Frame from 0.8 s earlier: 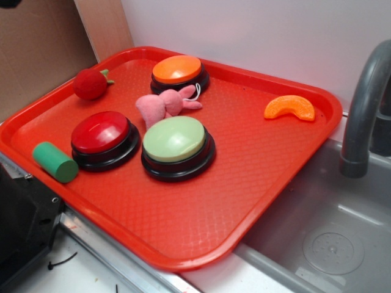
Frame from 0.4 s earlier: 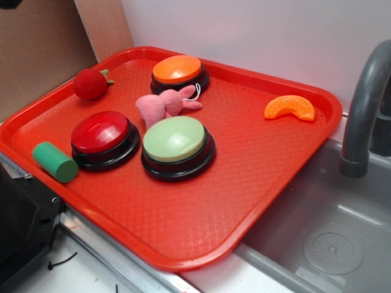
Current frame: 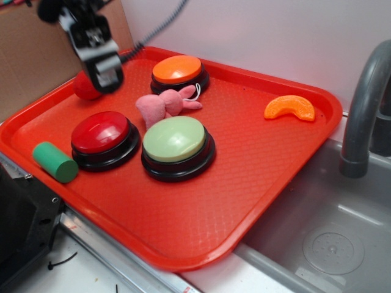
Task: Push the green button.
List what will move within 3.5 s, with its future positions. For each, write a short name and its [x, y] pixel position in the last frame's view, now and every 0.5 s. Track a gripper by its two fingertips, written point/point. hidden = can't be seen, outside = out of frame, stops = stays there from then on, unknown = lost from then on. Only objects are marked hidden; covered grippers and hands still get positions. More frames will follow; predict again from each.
robot's right gripper: [94, 56]/[113, 78] [138, 105]/[151, 133] [157, 121]/[171, 149] [164, 127]/[179, 153] [150, 94]/[175, 116] [145, 76]/[170, 99] [144, 65]/[167, 87] [137, 53]/[161, 77]

